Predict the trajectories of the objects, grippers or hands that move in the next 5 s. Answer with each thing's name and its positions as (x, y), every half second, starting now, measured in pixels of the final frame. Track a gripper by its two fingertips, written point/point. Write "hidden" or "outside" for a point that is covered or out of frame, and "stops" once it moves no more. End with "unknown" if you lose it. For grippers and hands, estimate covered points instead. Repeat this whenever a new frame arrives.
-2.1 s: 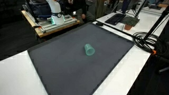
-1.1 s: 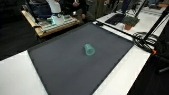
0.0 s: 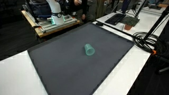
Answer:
gripper: (65, 5)/(68, 4) (71, 12)/(70, 9) (74, 17)/(70, 13) (79, 21)/(73, 17) (78, 27)/(70, 23) (81, 29)/(72, 25) (87, 29)/(78, 28) (86, 31)/(77, 31) (88, 33)/(79, 33) (88, 40)/(79, 41) (91, 42)/(82, 43)

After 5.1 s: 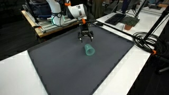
translucent green cup: (89, 50) (89, 50) (89, 50) (89, 50) (89, 49) (89, 49) (89, 49) (91, 47) (92, 45) (92, 43) (92, 43)
gripper: (91, 41)/(83, 42) (91, 41)/(82, 42) (90, 43)/(81, 44) (91, 45)/(82, 46) (92, 47)/(83, 48) (91, 48)/(84, 49) (91, 48)/(85, 49) (92, 47)/(86, 48) (93, 44)/(87, 45) (93, 42)/(87, 43) (93, 42)/(87, 43)

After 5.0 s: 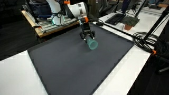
translucent green cup: (92, 43) (92, 43) (92, 43) (92, 43) (91, 43) (91, 44) (91, 45) (90, 47) stops
gripper: (93, 42)/(87, 43) (93, 42)/(87, 43) (93, 42)/(87, 43) (93, 42)/(87, 43) (93, 42)/(87, 43) (93, 42)/(87, 43) (92, 44)/(86, 45) (92, 46)/(86, 47) (92, 45)/(84, 47) (92, 41)/(84, 42) (91, 28)/(82, 29)

